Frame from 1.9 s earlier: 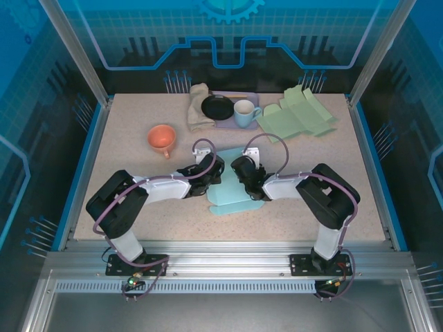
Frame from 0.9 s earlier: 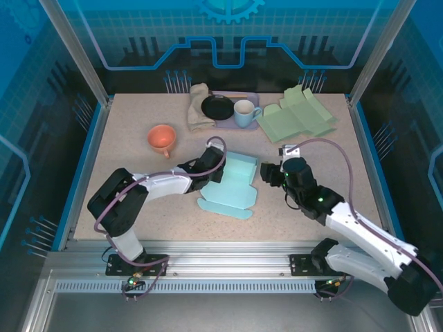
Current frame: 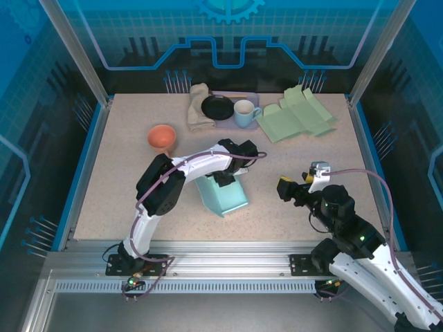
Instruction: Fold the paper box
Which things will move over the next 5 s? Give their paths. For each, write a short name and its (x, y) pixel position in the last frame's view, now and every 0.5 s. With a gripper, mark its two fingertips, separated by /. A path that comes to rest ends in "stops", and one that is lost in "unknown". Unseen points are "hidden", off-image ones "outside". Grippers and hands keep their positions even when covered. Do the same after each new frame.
light blue paper box: (219, 187) (222, 188) (222, 187) (225, 187) (225, 187) (224, 186) (224, 186) (227, 185) (230, 184) (230, 187) (229, 190)
robot's left gripper: (217, 176)/(217, 177) (217, 175)/(217, 176) (217, 167)/(219, 175) (225, 154)/(229, 164) (201, 154)/(216, 160) (200, 168)/(214, 170) (215, 162)/(215, 162) (232, 157)/(232, 157) (234, 162)/(234, 162) (235, 163)/(235, 163) (234, 169)/(234, 169)
robot's right gripper: (281, 177)/(302, 174) (283, 177)/(304, 175) (283, 177)/(304, 175) (283, 177)/(304, 175) (280, 178)/(302, 175) (277, 179)/(299, 175) (275, 178)/(297, 175) (270, 171)/(291, 168) (262, 165)/(279, 157) (256, 170)/(267, 159) (251, 178)/(257, 167)

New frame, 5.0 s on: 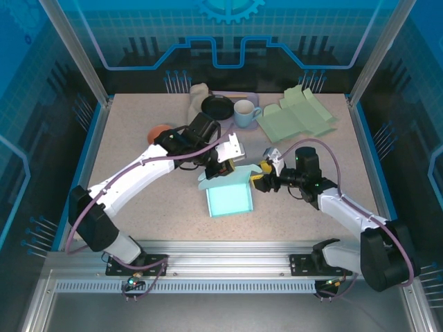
light blue paper box: (229, 190) (231, 189) (232, 191) (228, 192) (223, 192) (219, 193) (220, 193) (220, 193) (222, 194) (225, 201) (224, 203)
robot's left gripper: (234, 170)/(234, 170) (233, 171)/(233, 171) (234, 172)/(234, 173) (234, 166)/(234, 170) (173, 135)/(197, 138) (183, 161)/(202, 152) (196, 170)/(213, 162) (203, 173)/(217, 166) (201, 182)/(214, 176) (200, 182)/(212, 177) (197, 188)/(209, 182)
robot's right gripper: (250, 178)/(256, 167) (248, 182)/(252, 169) (248, 185)/(250, 174) (248, 180)/(249, 179) (236, 186)/(236, 185) (236, 184)/(236, 183) (237, 184)/(237, 183) (237, 184)/(238, 182) (238, 190)/(240, 184) (246, 190)/(251, 182) (255, 187)/(269, 183)

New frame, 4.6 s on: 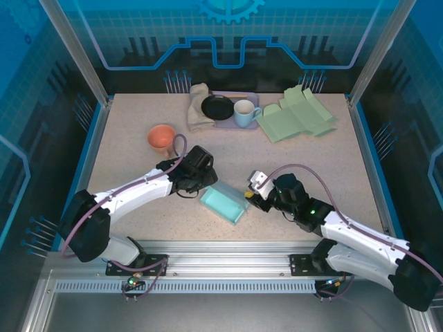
robot's left gripper: (199, 183)/(212, 178) (197, 188)/(209, 183) (194, 196)/(206, 190) (187, 196)/(207, 188) (193, 201)/(215, 193) (193, 208)/(216, 199) (196, 212)/(217, 201) (198, 213)/(218, 201) (200, 216)/(218, 202) stops
robot's right gripper: (247, 191)/(253, 182) (253, 189)/(267, 187) (247, 201)/(263, 205) (242, 200)/(258, 202) (240, 199)/(256, 200) (238, 198)/(254, 199) (237, 196)/(252, 197) (235, 194)/(250, 196) (234, 193)/(249, 195) (234, 193)/(248, 195) (239, 208)/(251, 207)

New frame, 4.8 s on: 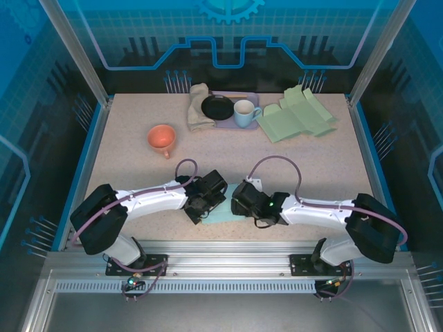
light blue paper box: (221, 204) (221, 203) (221, 203) (221, 203) (221, 203) (222, 203) (225, 201) (227, 198) stops
robot's right gripper: (237, 203)/(251, 203) (239, 210)/(249, 210) (236, 212)/(244, 212) (237, 212)/(244, 212) (238, 213)/(245, 212) (238, 213)/(245, 212) (243, 215)/(251, 214) (246, 215)/(253, 213) (251, 210)/(258, 209) (251, 208)/(262, 206) (242, 209)/(251, 208)

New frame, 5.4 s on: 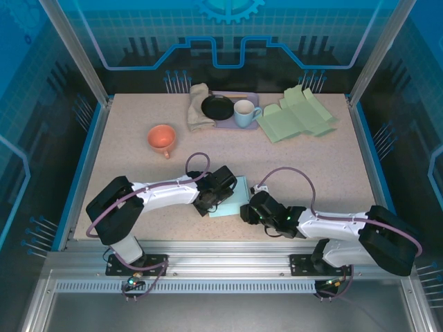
light blue paper box: (228, 197) (228, 197) (228, 196) (228, 195) (228, 194) (228, 193) (228, 190) (228, 186) (228, 186) (228, 182) (221, 188)
robot's left gripper: (205, 209)/(223, 196) (205, 209)/(223, 196) (205, 209)/(223, 196) (206, 207)/(223, 195) (206, 207)/(223, 194) (206, 207)/(223, 194) (208, 202)/(225, 190) (207, 201)/(224, 188) (207, 201)/(225, 188) (208, 199)/(225, 186) (186, 197)/(210, 189)
robot's right gripper: (243, 209)/(250, 208) (243, 209)/(250, 208) (243, 208)/(250, 207) (242, 206)/(251, 204) (244, 207)/(257, 205) (247, 207)/(253, 206) (245, 198)/(250, 197) (241, 198)/(246, 198) (228, 208)/(230, 207) (226, 198)/(228, 198) (250, 190)/(252, 191)

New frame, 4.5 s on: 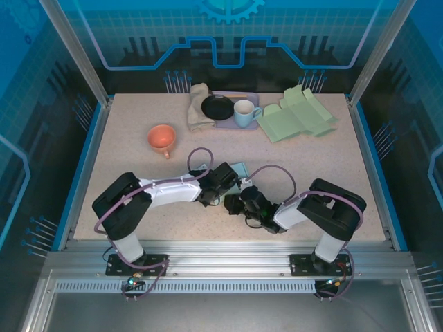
light blue paper box: (228, 182) (221, 188) (215, 194) (215, 197) (216, 198) (216, 199) stops
robot's left gripper: (208, 199)/(225, 186) (186, 196)/(210, 189) (196, 172)/(218, 170) (205, 174)/(226, 174) (211, 178)/(230, 177) (216, 180)/(234, 180) (208, 179)/(228, 175) (189, 197)/(210, 190) (193, 203)/(214, 199) (194, 210)/(215, 205) (201, 218)/(223, 214)
robot's right gripper: (226, 198)/(228, 198) (250, 190)/(252, 191) (250, 197)/(250, 197) (239, 194)/(239, 194) (240, 193)/(240, 193) (239, 194)/(239, 194) (246, 183)/(246, 183) (256, 208)/(256, 208) (243, 221)/(243, 221) (235, 222)/(235, 222) (233, 222)/(233, 222)

